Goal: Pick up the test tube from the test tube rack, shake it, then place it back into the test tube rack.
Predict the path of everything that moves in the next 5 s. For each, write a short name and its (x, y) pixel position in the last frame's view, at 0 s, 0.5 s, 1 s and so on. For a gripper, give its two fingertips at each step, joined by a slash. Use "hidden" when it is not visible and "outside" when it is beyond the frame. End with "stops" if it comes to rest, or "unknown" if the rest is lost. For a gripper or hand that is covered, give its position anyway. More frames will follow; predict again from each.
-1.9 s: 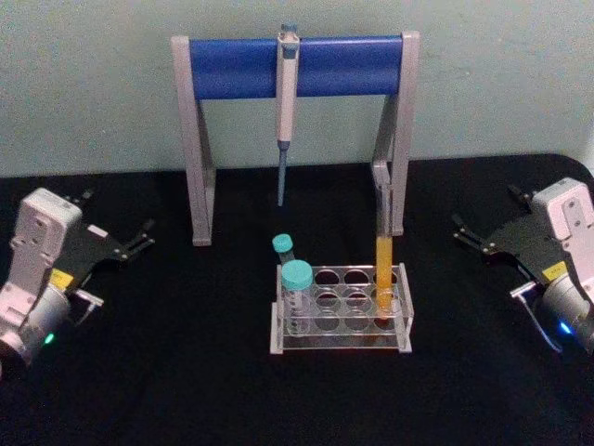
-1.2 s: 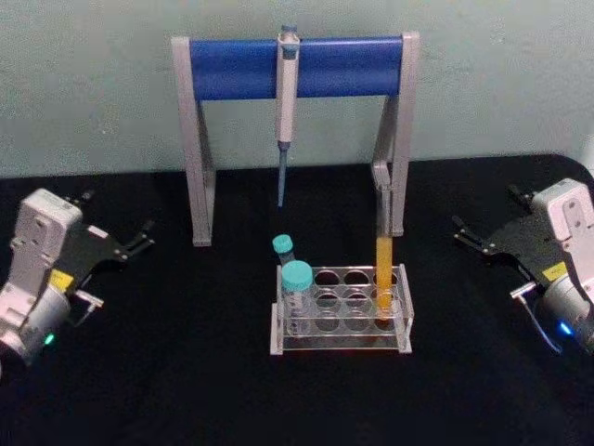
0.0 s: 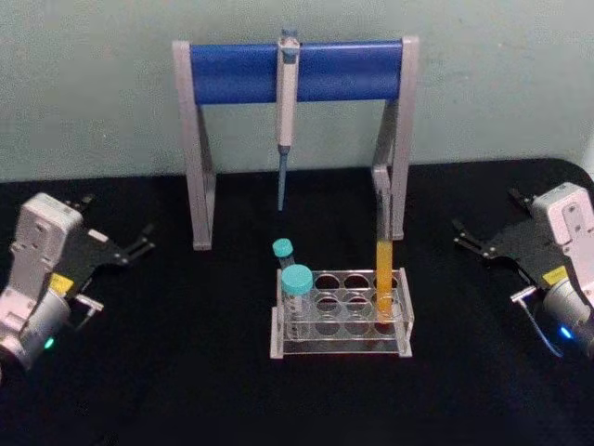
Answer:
robot's right gripper: (462, 227)/(515, 197) (462, 227)/(515, 197) (462, 227)/(515, 197) (462, 227)/(515, 197) (448, 248)/(498, 218) (422, 274)/(468, 245) (386, 266)/(428, 238) (368, 259)/(411, 232) (357, 258)/(400, 232) (357, 260)/(399, 236) (359, 258)/(396, 237)

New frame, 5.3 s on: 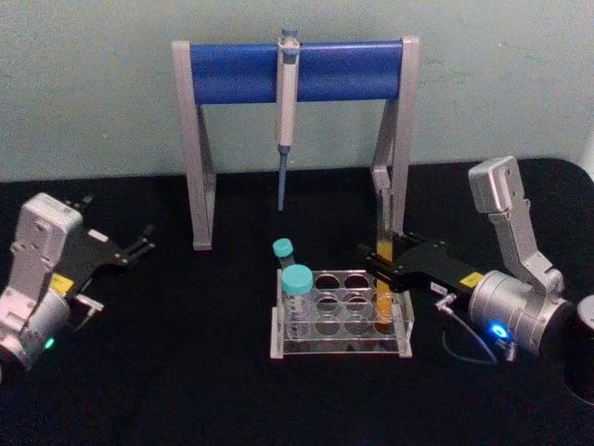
glass test tube with orange liquid: (384, 254) (385, 255) (385, 254) (386, 246) (390, 227) (387, 202) (386, 193) (400, 198) (371, 224) (367, 198) (388, 191)
robot's right gripper: (365, 254)/(390, 240) (374, 250)/(384, 244) (373, 249)/(383, 243) (373, 247)/(384, 240) (384, 226)/(395, 219) (378, 199)/(390, 191) (367, 191)/(378, 184) (395, 197)/(406, 190) (357, 224)/(367, 216) (348, 196)/(358, 188) (377, 186)/(389, 179)

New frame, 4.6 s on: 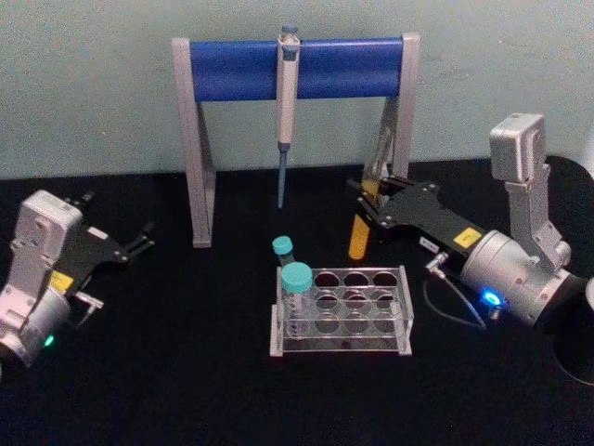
glass test tube with orange liquid: (368, 192) (393, 190) (377, 197) (362, 203) (346, 210) (369, 201) (391, 192) (383, 203) (367, 219) (362, 211) (379, 198)
robot's right gripper: (355, 191)/(365, 183) (379, 186)/(390, 179) (393, 196)/(404, 189) (376, 228)/(386, 220) (333, 211)/(343, 203) (374, 191)/(385, 184) (381, 191)/(392, 184) (393, 201)/(404, 194) (364, 228)/(375, 220) (340, 212)/(350, 203) (369, 193)/(380, 186)

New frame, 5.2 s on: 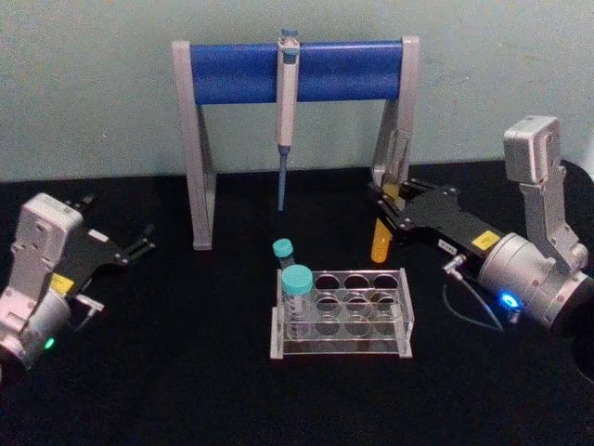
glass test tube with orange liquid: (390, 196) (390, 196) (390, 196) (391, 197) (395, 205) (398, 220) (397, 221) (396, 226) (394, 233) (392, 241) (390, 248)
robot's right gripper: (376, 192)/(387, 184) (376, 191)/(388, 184) (377, 193)/(388, 185) (376, 192)/(387, 185) (382, 208)/(393, 200) (383, 223)/(394, 215) (384, 221)/(395, 214) (383, 225)/(394, 218) (381, 233)/(392, 226) (380, 240)/(390, 233) (377, 248)/(387, 241)

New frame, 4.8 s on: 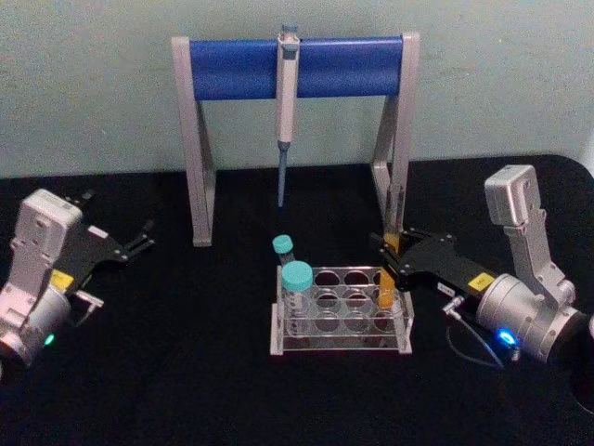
glass test tube with orange liquid: (391, 245) (388, 253) (386, 257) (383, 256) stops
robot's right gripper: (379, 245)/(389, 238) (375, 252)/(385, 245) (374, 254)/(384, 247) (368, 256)/(389, 242) (359, 263)/(398, 235) (365, 267)/(408, 237) (416, 262)/(463, 234) (437, 265)/(490, 243) (426, 284)/(476, 262) stops

